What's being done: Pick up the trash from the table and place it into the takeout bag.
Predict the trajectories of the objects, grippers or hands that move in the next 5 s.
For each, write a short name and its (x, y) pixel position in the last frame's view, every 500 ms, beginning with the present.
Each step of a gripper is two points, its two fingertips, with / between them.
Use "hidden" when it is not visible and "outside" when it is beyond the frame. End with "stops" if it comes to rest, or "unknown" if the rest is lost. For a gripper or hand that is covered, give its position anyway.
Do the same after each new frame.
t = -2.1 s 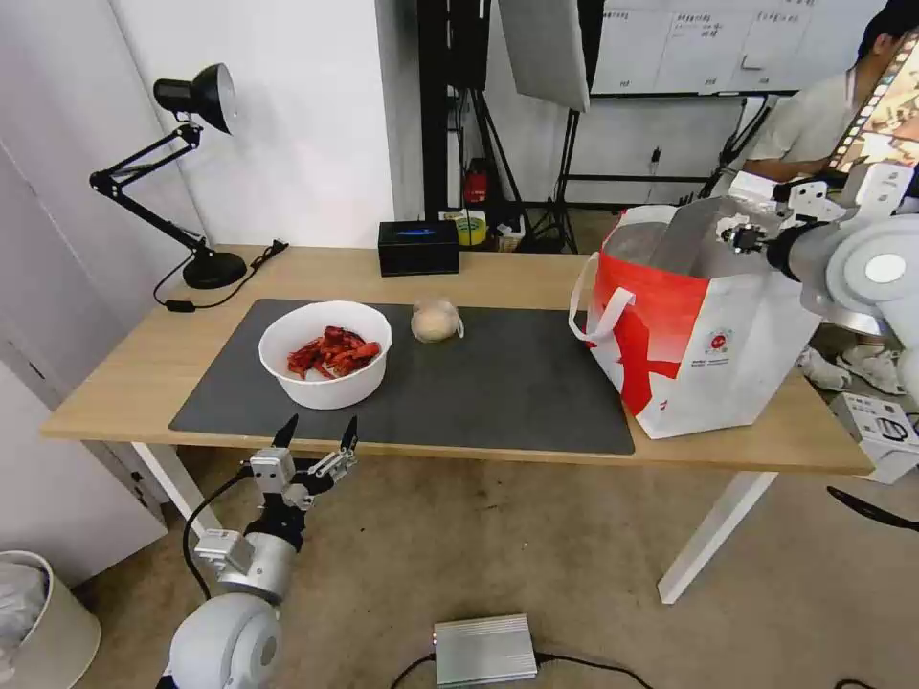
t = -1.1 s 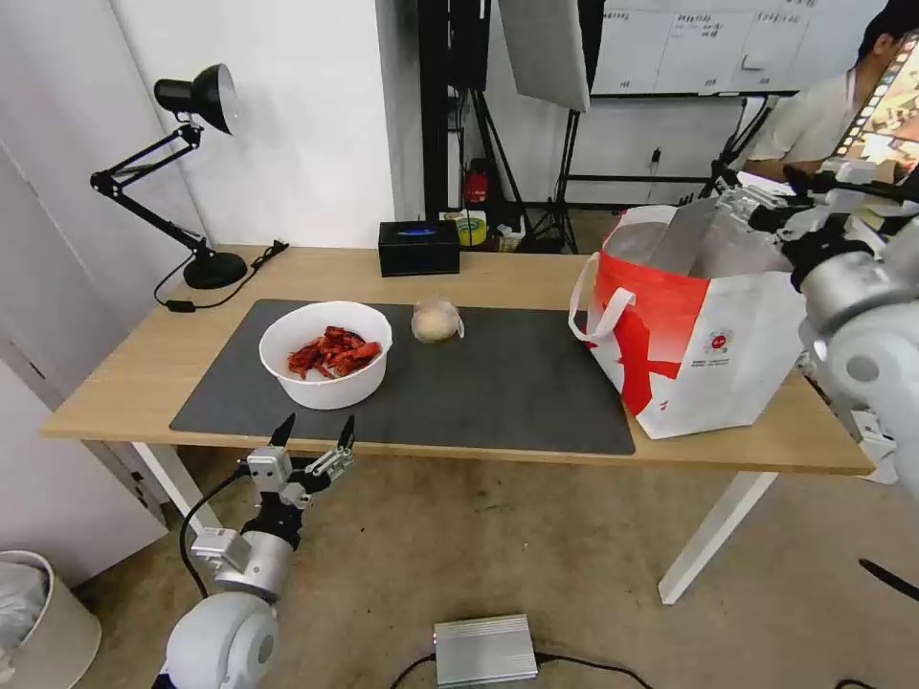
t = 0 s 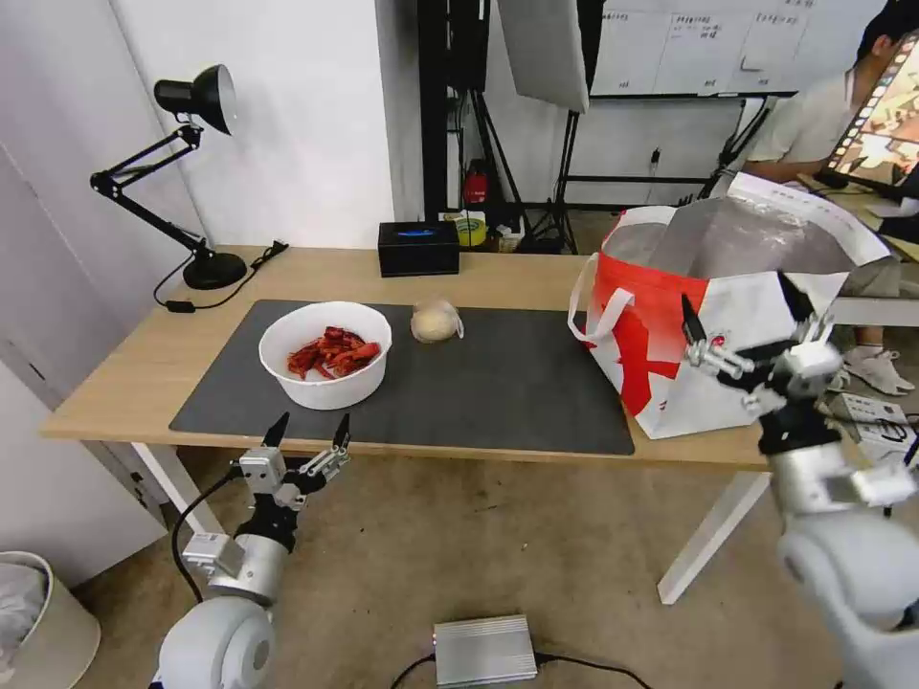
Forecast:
robot's left gripper: (286, 417)/(348, 416) (275, 417)/(338, 416) (273, 422)/(335, 424) (264, 419)/(327, 419) (273, 427)/(336, 428) (264, 434)/(327, 434) (257, 439)/(322, 439) (252, 442)/(318, 442) (240, 444)/(307, 442) (229, 443)/(298, 440) (233, 447)/(302, 444)
robot's right gripper: (778, 283)/(685, 305) (740, 379)/(658, 382) (684, 432)/(611, 431) (658, 440)/(587, 437) (653, 445)/(582, 443) (639, 446)/(571, 447) (637, 420)/(570, 422) (603, 381)/(544, 384) (552, 320)/(497, 325) (509, 272)/(457, 277) (469, 265)/(420, 274)

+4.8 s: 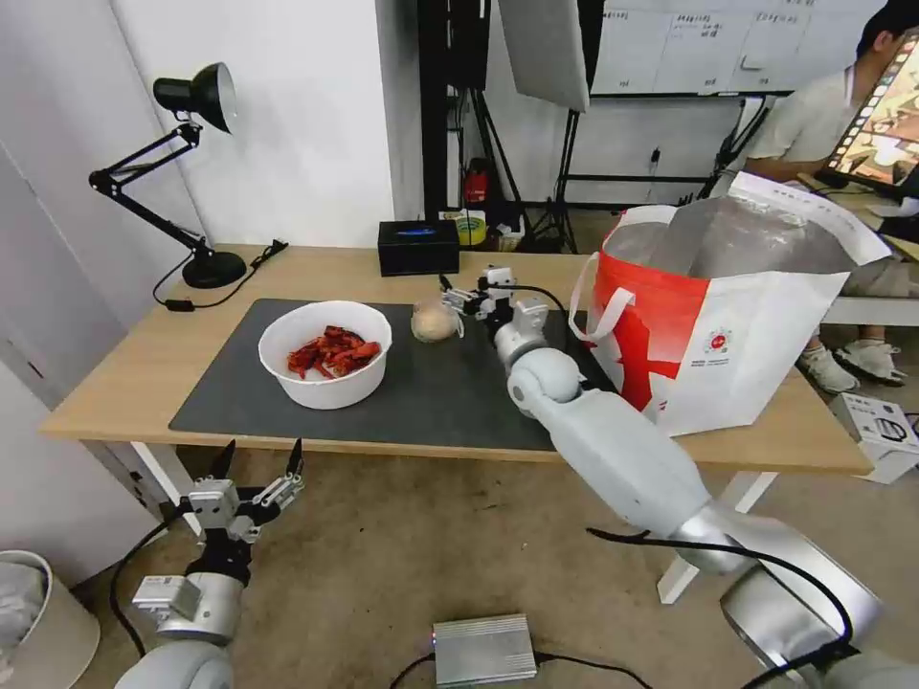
food scrap in clear plastic bag: (437, 320) (437, 320) (437, 320) (437, 320) (437, 320) (436, 320) (437, 315) (453, 287) (487, 234) (541, 197) (648, 134)
robot's left gripper: (232, 445)/(300, 442) (228, 448)/(298, 445) (227, 453)/(297, 450) (228, 456)/(298, 453) (229, 458)/(299, 454) (233, 461)/(303, 457) (228, 461)/(298, 456) (222, 459)/(292, 453) (219, 457)/(288, 451) (222, 462)/(291, 456) (231, 468)/(300, 462)
robot's right gripper: (488, 267)/(439, 276) (458, 265)/(410, 273) (462, 285)/(415, 289) (458, 303)/(413, 308) (458, 311)/(414, 316) (454, 318)/(418, 323) (440, 321)/(429, 322) (446, 292)/(442, 293) (479, 245)/(476, 246) (526, 208)/(522, 210) (639, 129)/(633, 132)

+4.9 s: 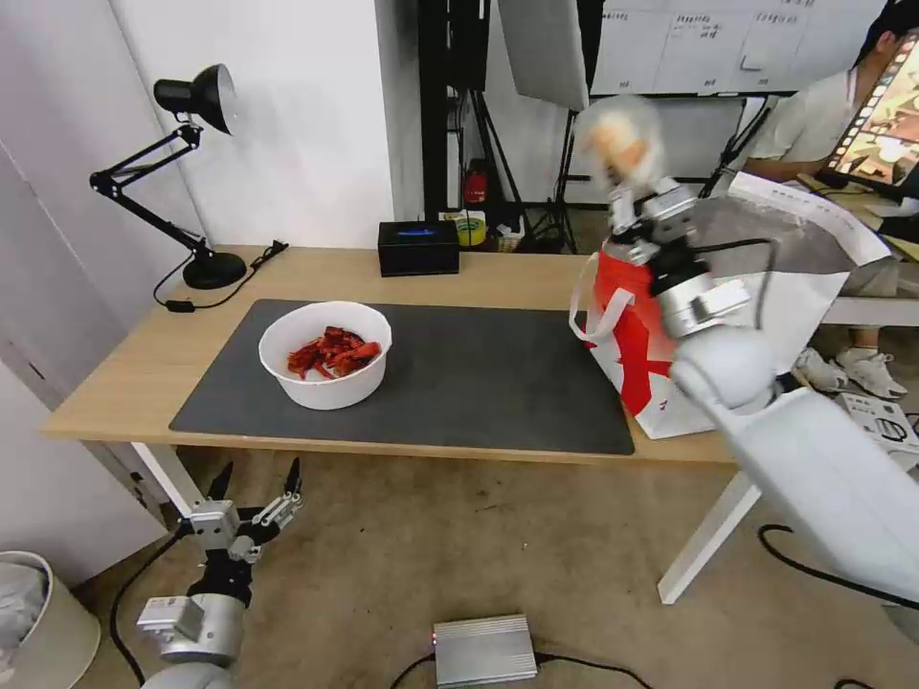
food scrap in clear plastic bag: (620, 141) (761, 105) (794, 134) (768, 201) (749, 217) (747, 221) hidden hidden hidden hidden hidden
robot's left gripper: (229, 467)/(297, 461) (238, 468)/(306, 463) (245, 466)/(312, 462) (246, 461)/(312, 458) (244, 462)/(311, 458) (247, 463)/(314, 459) (247, 462)/(314, 459) (248, 461)/(314, 457) (250, 456)/(316, 453) (249, 449)/(315, 445) (250, 445)/(316, 443)
robot's right gripper: (610, 145)/(605, 148) (755, 107)/(749, 109) (786, 149)/(780, 150) (764, 206)/(759, 206) (749, 226)/(730, 223) (777, 234)/(720, 223) (789, 231)/(722, 218) (766, 186)/(694, 189) (748, 204)/(670, 221) (725, 277)/(649, 291) (714, 331)/(642, 335)

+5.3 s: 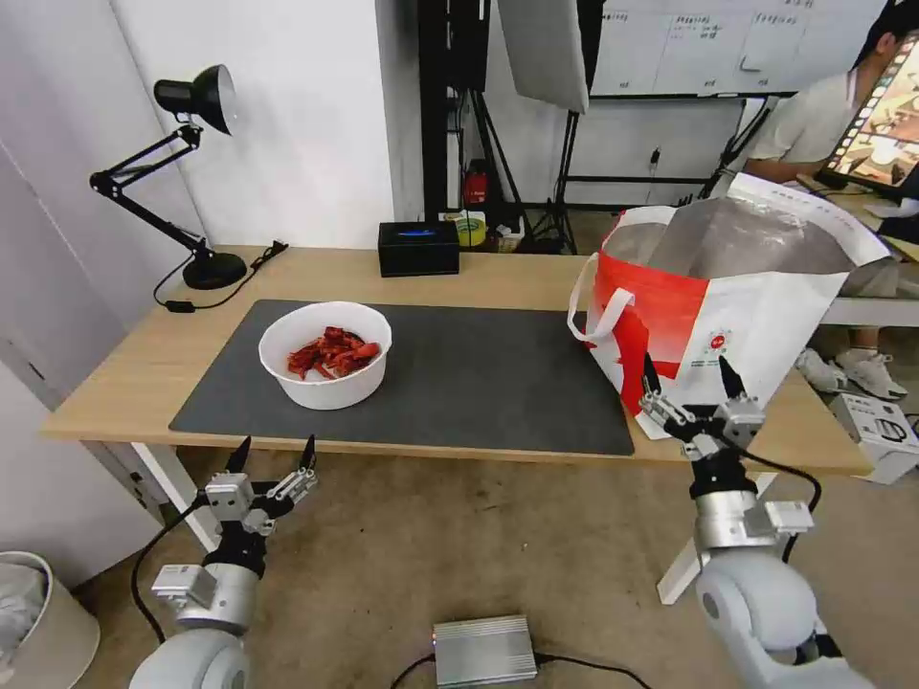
robot's left gripper: (247, 441)/(313, 437) (245, 438)/(311, 435) (244, 434)/(309, 430) (246, 428)/(311, 425) (247, 426)/(312, 423) (252, 405)/(317, 404) (230, 335)/(297, 337) (253, 307)/(314, 314) (259, 308)/(315, 307) (239, 324)/(294, 324) (249, 328)/(303, 330)
robot's right gripper: (719, 367)/(647, 365) (686, 419)/(618, 411) (668, 438)/(599, 433) (651, 458)/(582, 454) stops

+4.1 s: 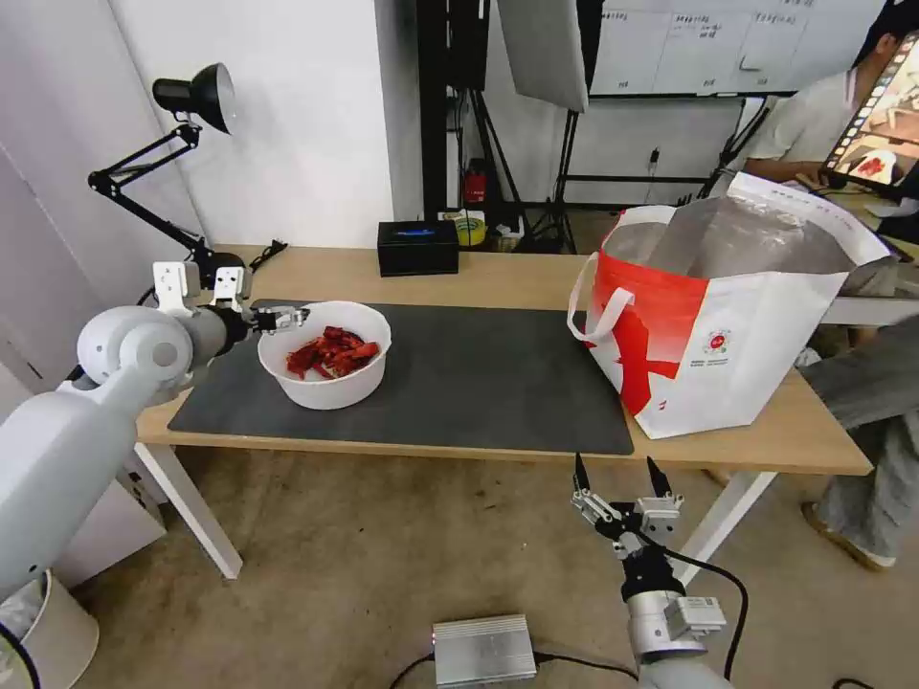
white bowl of crayfish shells: (326, 353) (326, 353) (326, 353) (326, 353) (326, 353) (329, 359) (330, 363) (352, 366) (373, 370) (430, 368) (483, 353)
robot's left gripper: (253, 309)/(309, 309) (244, 326)/(298, 327) (251, 331)/(304, 333) (258, 334)/(310, 338) (266, 339)/(300, 342) (292, 343)/(296, 343) (293, 345)/(293, 345) (300, 340)/(300, 340) (325, 340)/(325, 340) (382, 332)/(382, 333) (429, 309)/(430, 309)

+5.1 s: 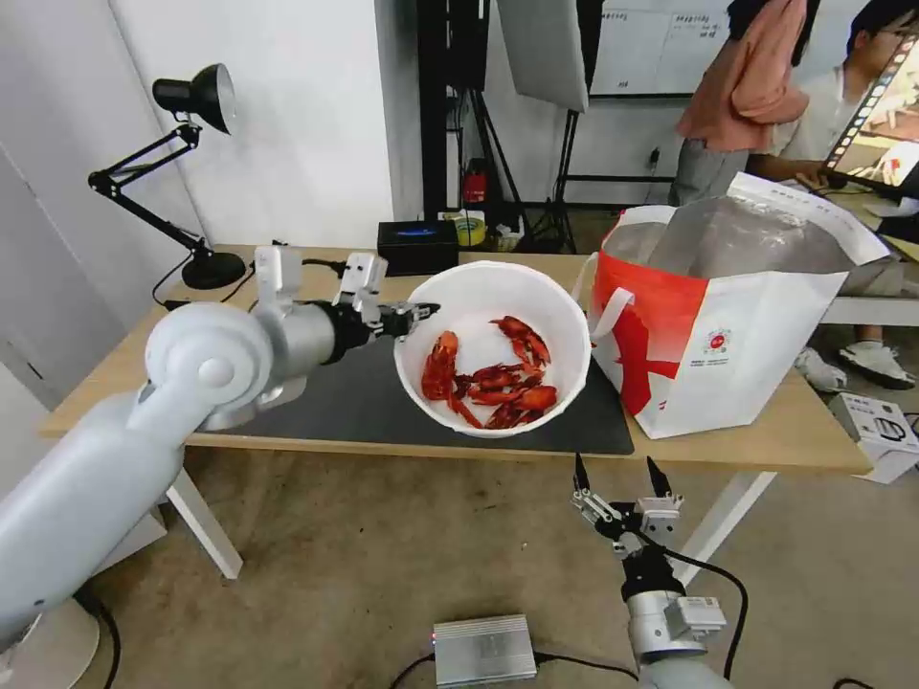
white bowl of crayfish shells: (492, 349) (558, 329) (624, 310) (689, 290) (714, 264) (777, 241) (769, 211) (748, 199) (732, 194) (717, 217) (703, 256)
robot's left gripper: (437, 305)/(438, 305) (485, 296)/(486, 296) (558, 266)/(558, 266) (610, 236)/(610, 236) (634, 212)/(635, 212) (685, 194)/(686, 194) (695, 171)/(695, 171) (656, 169)/(657, 169) (649, 152)/(650, 152) (622, 187)/(623, 187) (608, 206)/(623, 206)

